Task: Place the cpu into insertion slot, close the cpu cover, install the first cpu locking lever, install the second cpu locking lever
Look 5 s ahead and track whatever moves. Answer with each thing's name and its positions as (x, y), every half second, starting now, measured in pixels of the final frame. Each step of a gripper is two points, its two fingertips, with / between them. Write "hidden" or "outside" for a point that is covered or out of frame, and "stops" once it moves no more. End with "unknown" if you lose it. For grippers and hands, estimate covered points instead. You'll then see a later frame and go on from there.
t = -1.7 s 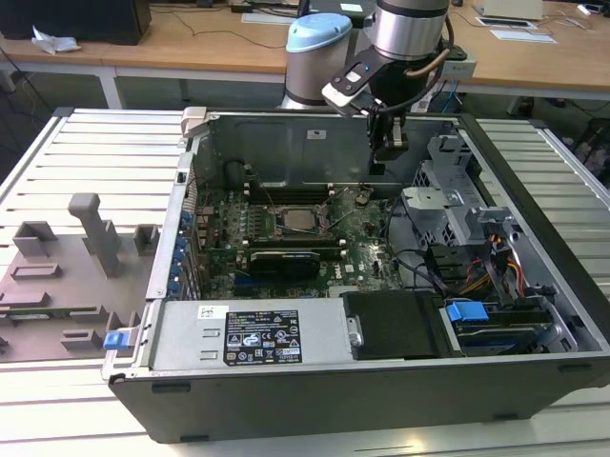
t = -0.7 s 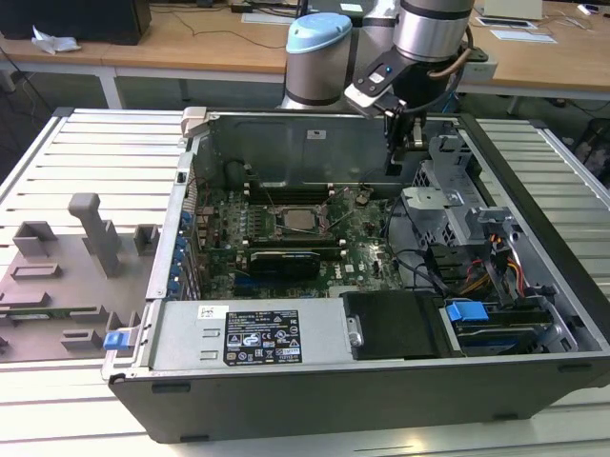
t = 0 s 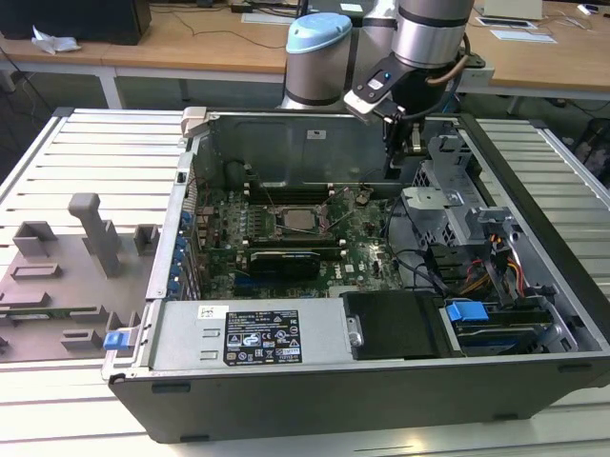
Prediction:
metal cpu cover: (336, 208) (336, 208) (336, 208) (336, 208) (336, 208) (335, 208) (332, 207) (329, 206) (326, 206) stops
gripper: (390, 179)/(390, 179) (388, 184)/(388, 184) (383, 189)/(383, 189) (378, 191)/(378, 191) (373, 196)/(373, 196) (363, 200)/(363, 199) (353, 199)/(353, 199) (344, 199)/(344, 199) (338, 199)/(338, 199) stops

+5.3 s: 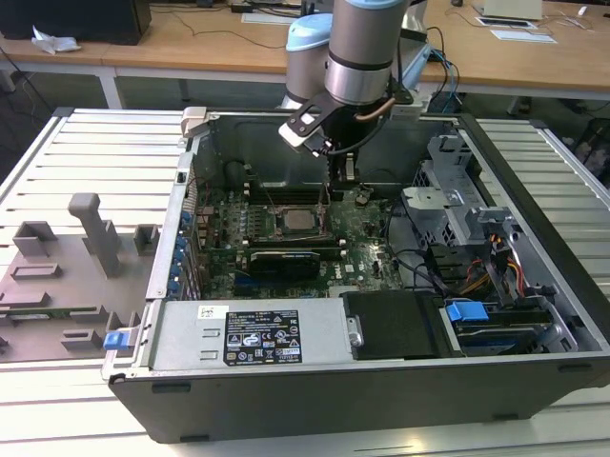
metal cpu cover: (323, 205) (321, 204) (318, 204) (312, 205) (301, 210) (298, 214) (298, 218) stops
gripper: (334, 200)/(334, 199) (332, 200)/(332, 200) (330, 200)/(330, 200) (314, 205)/(314, 205) (286, 213)/(286, 213) (280, 216)/(280, 216) (280, 218)/(280, 218) (282, 219)/(282, 218) (282, 217)/(282, 217) (295, 215)/(295, 215) (302, 213)/(302, 213)

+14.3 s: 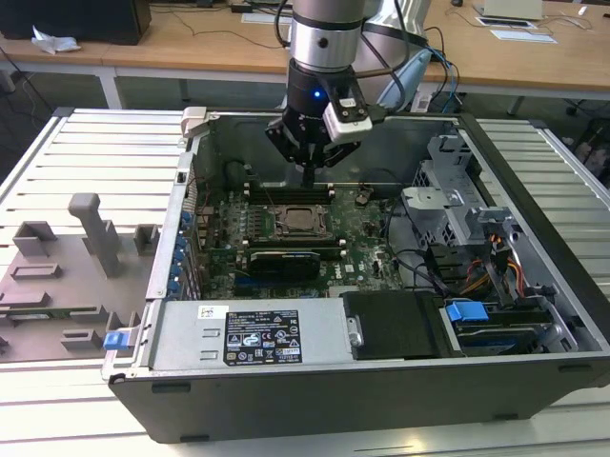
gripper: (308, 187)/(308, 187) (309, 187)/(308, 187) (308, 183)/(308, 183) (308, 182)/(308, 182) (308, 182)/(307, 182) (304, 182)/(303, 182) (294, 182)/(293, 182) (278, 182)/(277, 182) (268, 181)/(268, 181) (259, 181)/(259, 181) (253, 180)/(253, 180)

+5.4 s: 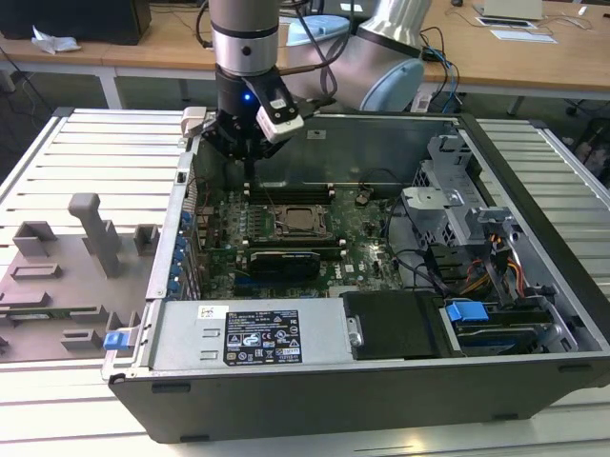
thin metal cpu locking lever: (268, 195) (268, 195) (274, 193) (282, 194) (292, 197) (295, 198) (295, 198) (295, 198) (296, 202) (297, 205) (298, 208)
gripper: (252, 179)/(251, 179) (250, 182)/(250, 182) (267, 183)/(266, 183) (276, 184)/(275, 184) (278, 192)/(277, 192) (278, 193)/(278, 193) (285, 197)/(284, 197) (288, 198)/(288, 198) (297, 200)/(297, 200) (306, 205)/(306, 205) (308, 206)/(307, 206)

